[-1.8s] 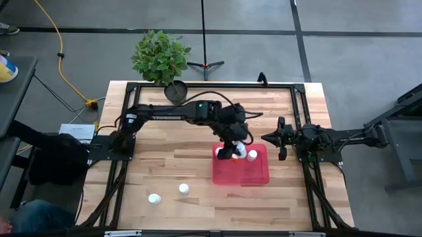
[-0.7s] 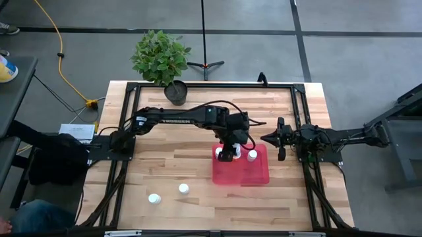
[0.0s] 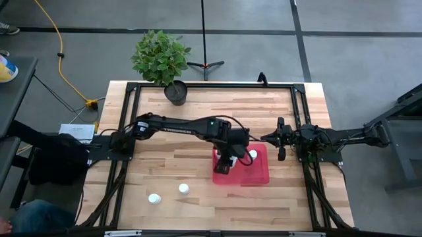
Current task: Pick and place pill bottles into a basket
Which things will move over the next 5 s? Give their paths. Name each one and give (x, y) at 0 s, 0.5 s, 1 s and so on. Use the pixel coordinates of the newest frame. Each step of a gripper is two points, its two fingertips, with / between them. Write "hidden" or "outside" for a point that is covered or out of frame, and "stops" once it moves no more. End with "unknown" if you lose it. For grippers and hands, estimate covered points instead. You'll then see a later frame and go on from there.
robot's left gripper: (233, 157)/(231, 166) (232, 152)/(230, 161) (229, 155)/(228, 165) (229, 160)/(228, 169) (230, 159)/(229, 168) (229, 157)/(229, 167) (229, 158)/(230, 168) (231, 158)/(231, 168) (228, 159)/(228, 168) (228, 160)/(228, 169) (225, 160)/(225, 172)

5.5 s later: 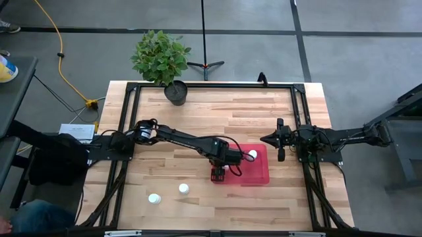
robot's left gripper: (220, 158)/(220, 171) (218, 157)/(218, 170) (220, 156)/(220, 169) (221, 152)/(221, 166) (224, 145)/(224, 160) (218, 138)/(219, 153) (233, 135)/(234, 149) (246, 136)/(246, 150) (260, 128)/(260, 142) (269, 127)/(270, 141) (267, 144)/(266, 156)

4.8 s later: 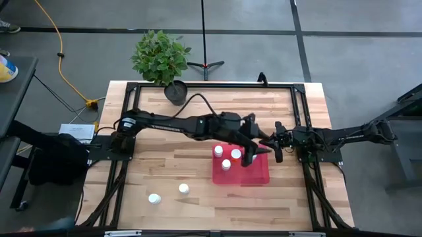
robot's left gripper: (272, 137)/(272, 150) (261, 143)/(261, 155) (242, 137)/(243, 149) (222, 134)/(224, 145) (196, 132)/(198, 141) (179, 124)/(182, 133) (176, 128)/(179, 136) (175, 132)/(177, 141) (177, 143)/(175, 154) (181, 154)/(177, 165) (180, 163)/(174, 178)

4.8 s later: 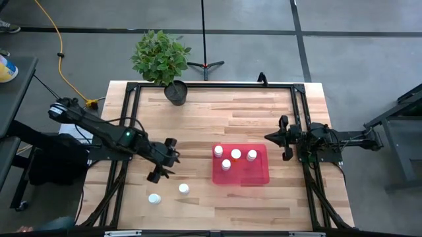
robot's left gripper: (180, 162)/(175, 174) (176, 167)/(169, 183) (160, 185)/(152, 200) (157, 192)/(149, 206) (159, 192)/(151, 206) (160, 193)/(153, 207) (161, 193)/(153, 206) (160, 195)/(154, 205) (159, 194)/(154, 203) (161, 191)/(157, 201) (162, 180)/(159, 191)

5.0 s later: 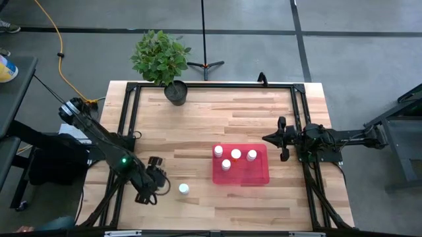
white pill bottle: hidden hidden hidden (210, 159) (218, 160) (226, 162) (233, 163) (232, 163) (227, 169) (222, 175) (222, 176)
robot's left gripper: (162, 180)/(159, 191) (184, 163)/(183, 174) (200, 151)/(200, 162) (213, 153)/(213, 164) (220, 152)/(222, 163) (229, 156)/(230, 167) (235, 156)/(235, 167) (232, 158)/(232, 169) (224, 172)/(223, 182) stops

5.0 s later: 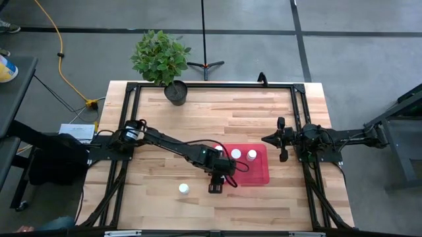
robot's left gripper: (223, 172)/(223, 182) (223, 171)/(223, 181) (222, 173)/(222, 183) (222, 173)/(222, 183) (223, 170)/(222, 186) (223, 167)/(222, 183) (216, 168)/(214, 185) (203, 172)/(203, 188) (194, 175)/(197, 191) (185, 178)/(186, 195) (185, 181)/(186, 197)

